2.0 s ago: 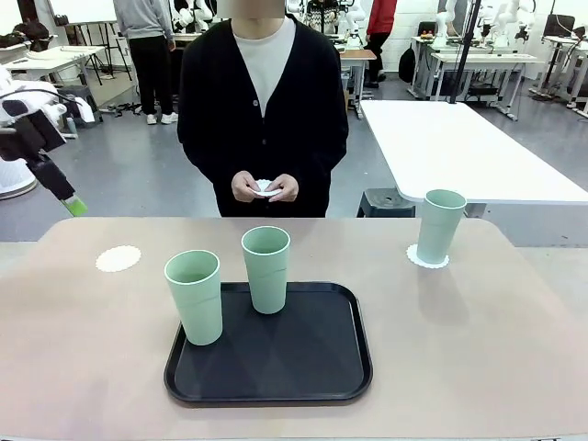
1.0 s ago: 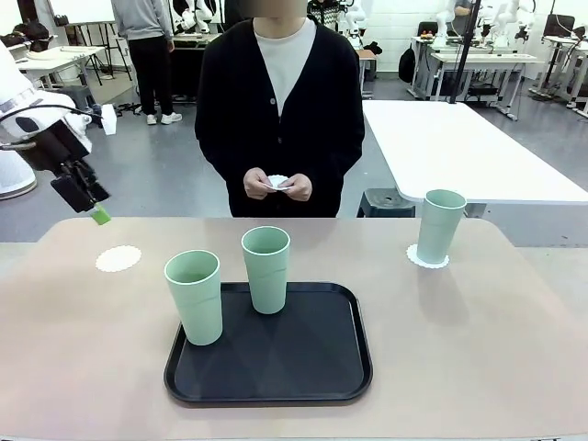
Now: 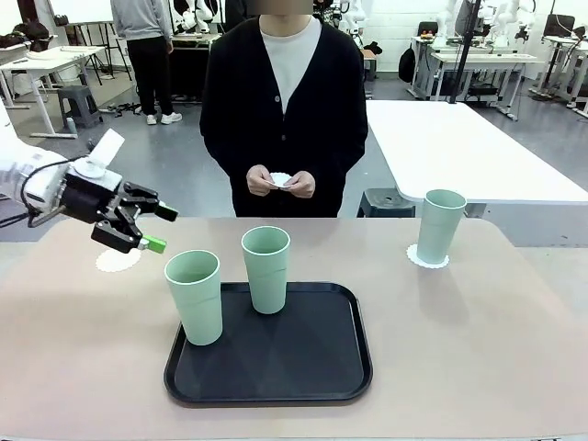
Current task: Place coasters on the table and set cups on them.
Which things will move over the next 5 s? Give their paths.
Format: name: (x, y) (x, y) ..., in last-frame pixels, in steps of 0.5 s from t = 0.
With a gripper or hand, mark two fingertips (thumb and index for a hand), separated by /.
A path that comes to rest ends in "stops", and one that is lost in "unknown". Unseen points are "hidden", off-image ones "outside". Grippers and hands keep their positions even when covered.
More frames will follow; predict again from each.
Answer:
robot's left gripper: (166, 248)/(178, 218) (166, 254)/(179, 226) (166, 255)/(179, 227) (148, 257)/(167, 227) (130, 296)/(159, 264) (141, 300)/(166, 266) (154, 302)/(176, 268) (164, 304)/(188, 270) (181, 305)/(205, 272) (185, 310)/(210, 277) (182, 315)/(208, 284)

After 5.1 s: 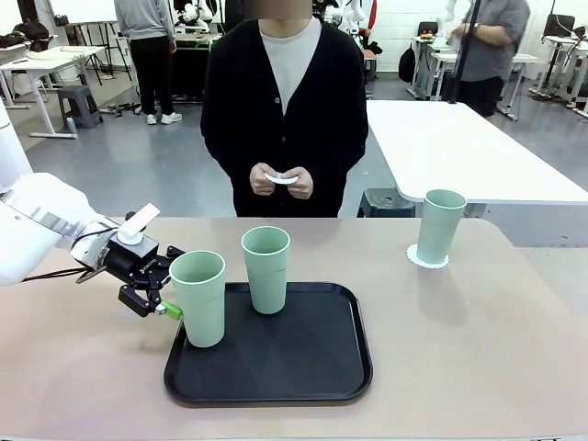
light green plastic cup: (199, 298) (202, 299) (204, 300) (204, 300) (182, 270) (154, 233) (103, 185) (91, 187) (80, 186) (85, 200) (89, 214)
robot's left gripper: (182, 317)/(208, 286) (187, 323)/(215, 292) (195, 329)/(224, 299) (198, 334)/(228, 305) (211, 327)/(225, 315) (188, 306)/(213, 279) (112, 217)/(124, 193) (102, 217)/(113, 196) (90, 216)/(105, 195) (74, 234)/(91, 216) (97, 244)/(108, 226)

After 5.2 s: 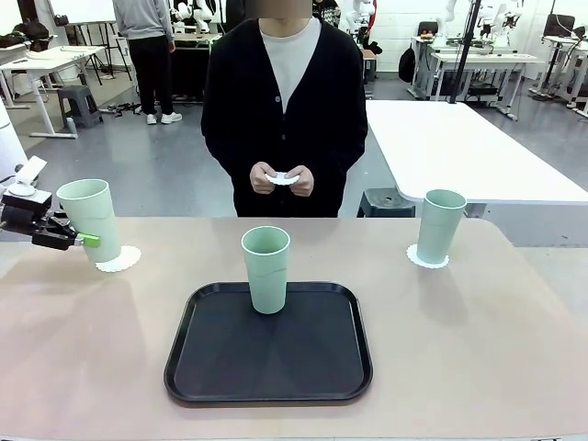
light green plastic cup: (91, 220) (92, 219) (94, 217) (99, 221) (104, 226) (105, 228) (105, 229) (103, 230) (101, 232) stops
robot's left gripper: (100, 243)/(110, 225) (100, 244)/(110, 226) (101, 239)/(113, 221) (107, 242)/(119, 224) (111, 249)/(122, 231) (109, 251)/(123, 232) (107, 258)/(123, 238) (106, 259)/(122, 239) (100, 263)/(118, 242) (92, 264)/(112, 244) (93, 264)/(112, 244)

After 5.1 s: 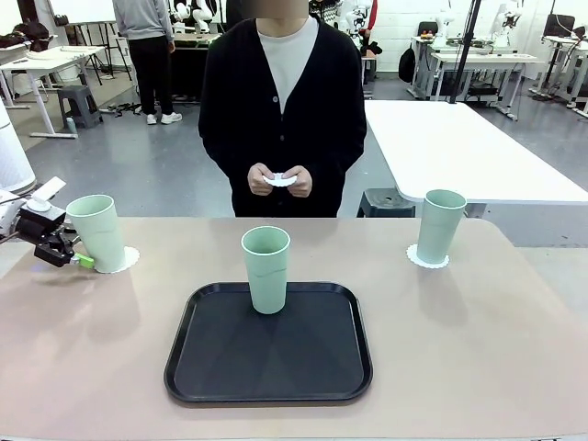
robot's left gripper: (93, 264)/(113, 244) (94, 265)/(113, 243) (97, 262)/(115, 240) (99, 259)/(116, 237) (99, 259)/(116, 237) (101, 258)/(117, 235) (96, 263)/(114, 239) (82, 261)/(100, 238) (56, 248)/(74, 224) (22, 190)/(37, 167) (1, 202)/(19, 191)

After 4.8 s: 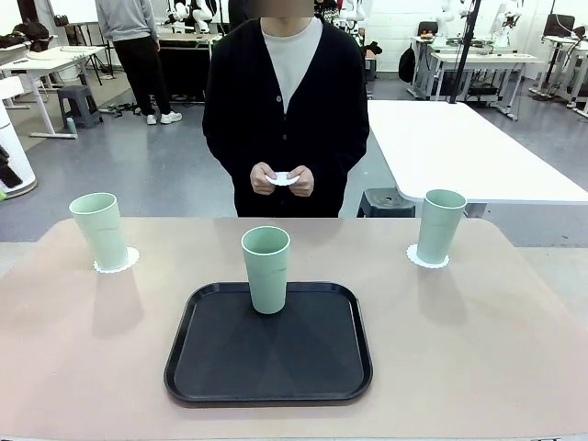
white scalloped paper coaster: (283, 178) (282, 179) (281, 182) (280, 183) (282, 182) (282, 181) (281, 179) (273, 198) (272, 251) stops
hand on the left: (275, 176)/(275, 186) (274, 177)/(274, 186) (270, 180)/(270, 187) (270, 181)/(269, 187) (271, 180)/(270, 187) (271, 178)/(271, 185) (269, 177)/(273, 183) (260, 193)/(263, 199) (261, 241)/(256, 247) (270, 217)/(267, 225) (277, 183)/(280, 193)
hand on the right: (288, 176)/(290, 186) (287, 177)/(289, 186) (287, 180)/(289, 189) (287, 181)/(289, 189) (287, 180)/(290, 189) (287, 179)/(288, 187) (287, 178)/(284, 184) (280, 170)/(275, 180) (272, 163)/(264, 176) (269, 165)/(262, 179) (262, 170)/(260, 181)
robot's left gripper: (1, 199)/(19, 184) outside/(19, 191) outside/(17, 192) (2, 173)/(1, 182) outside outside outside stops

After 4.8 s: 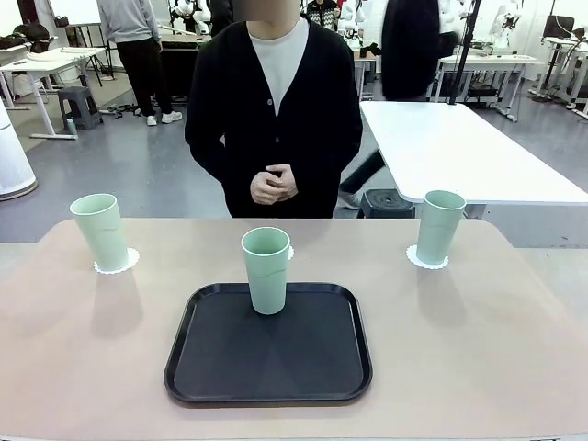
hand on the left: (280, 181)/(284, 190) (272, 187)/(275, 197) (264, 196)/(266, 205) (256, 209)/(255, 218) (252, 218)/(249, 226) outside outside outside outside outside outside
hand on the right: (266, 168)/(263, 179) (256, 174)/(256, 185) (254, 185)/(259, 196) (268, 204)/(276, 213) (276, 215)/(287, 224) outside outside outside outside outside outside
robot's right gripper: outside outside outside outside outside (576, 157)/outside (471, 192)/(478, 210) (448, 215)/(453, 241) (449, 200)/(456, 228) (345, 212)/(355, 241) (316, 223)/(320, 248)

